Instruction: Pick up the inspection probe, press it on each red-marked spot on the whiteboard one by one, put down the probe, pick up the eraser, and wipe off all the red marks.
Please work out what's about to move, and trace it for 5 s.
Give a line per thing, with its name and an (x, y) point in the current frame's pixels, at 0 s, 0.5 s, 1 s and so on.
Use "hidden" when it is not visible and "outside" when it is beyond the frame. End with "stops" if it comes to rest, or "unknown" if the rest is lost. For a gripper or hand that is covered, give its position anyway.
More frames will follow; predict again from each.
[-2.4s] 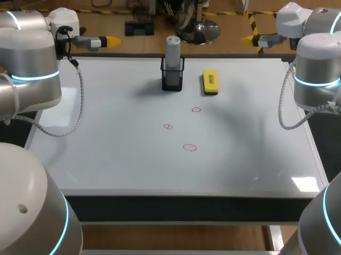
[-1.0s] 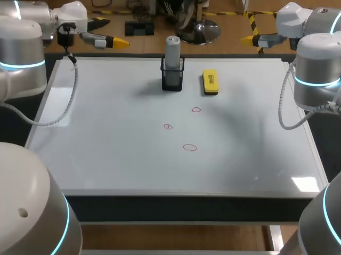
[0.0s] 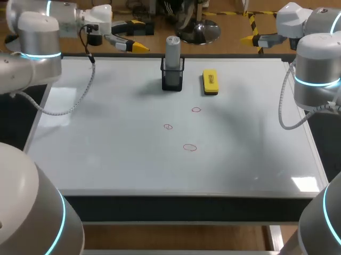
gray inspection probe: (173, 61) (173, 61) (173, 61) (173, 61) (173, 61) (172, 59) (172, 52) (172, 42) (167, 31) (144, 29) (116, 34)
robot's left gripper: (146, 35) (161, 42) (171, 46) (176, 47) (179, 49) (177, 49) (177, 42) (177, 31) (174, 20) (149, 15) (119, 21)

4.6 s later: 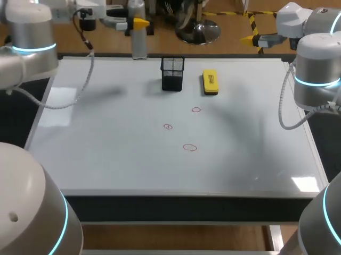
gray inspection probe: (138, 29) (110, 35) (101, 39) stops
robot's left gripper: (142, 16) (114, 22) (105, 26) stops
robot's right gripper: (258, 28) (258, 28) (258, 28) (256, 30) (249, 49) (249, 50) (244, 49) (244, 46) (240, 50) (231, 58) (223, 66)

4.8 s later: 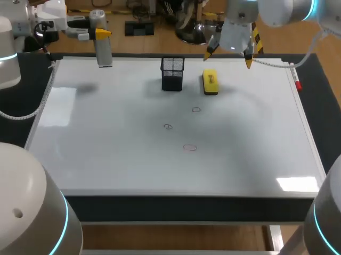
yellow whiteboard eraser: (210, 82) (210, 82) (210, 82) (210, 82) (210, 82) (210, 82) (211, 82) (227, 84) (247, 87) (267, 92) (276, 98)
robot's right gripper: (227, 65) (219, 68) (218, 69) (218, 69) (216, 76) (213, 81) (212, 83) (218, 79) (246, 83) (268, 93) (278, 99)

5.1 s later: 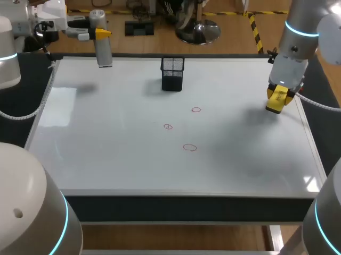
gray inspection probe: (101, 39) (101, 39) (109, 53) (121, 70) (140, 88) (156, 98) (164, 100) (166, 101) (167, 101) (162, 100) (152, 96)
robot's left gripper: (105, 26) (105, 26) (113, 39) (125, 55) (145, 77) (162, 88) (170, 90) (172, 91) (172, 92) (172, 90) (158, 85)

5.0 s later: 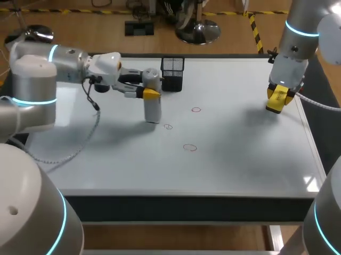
gray inspection probe: (152, 96) (125, 99) (96, 107) (77, 117) (74, 119) stops
yellow whiteboard eraser: (278, 99) (278, 99) (278, 99) (278, 99) (277, 99) (270, 101) (235, 108) (200, 115) (169, 121) (160, 122) (163, 123)
robot's left gripper: (158, 85) (130, 87) (100, 95) (79, 104) (76, 105) stops
robot's right gripper: (279, 99) (279, 99) (279, 99) (279, 99) (279, 99) (276, 102) (240, 109) (199, 116) (169, 121) (159, 122) (163, 123)

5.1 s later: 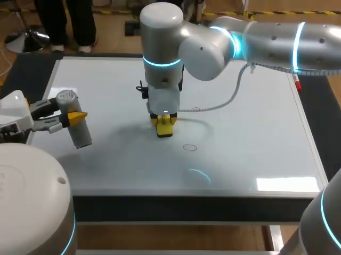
gray inspection probe: (74, 119) (74, 119) (74, 119) (74, 119) (74, 119) (74, 119) (74, 119) (74, 119) (75, 118) (101, 101) (129, 90)
yellow whiteboard eraser: (164, 123) (172, 123) (180, 122) (194, 114) (223, 112) (256, 117) (278, 123) (280, 125) stops
robot's left gripper: (76, 105) (76, 105) (76, 105) (76, 105) (76, 105) (76, 105) (76, 105) (76, 105) (77, 104) (104, 89) (141, 75)
robot's right gripper: (164, 123) (173, 123) (181, 123) (193, 113) (223, 111) (257, 117) (278, 123) (281, 125) stops

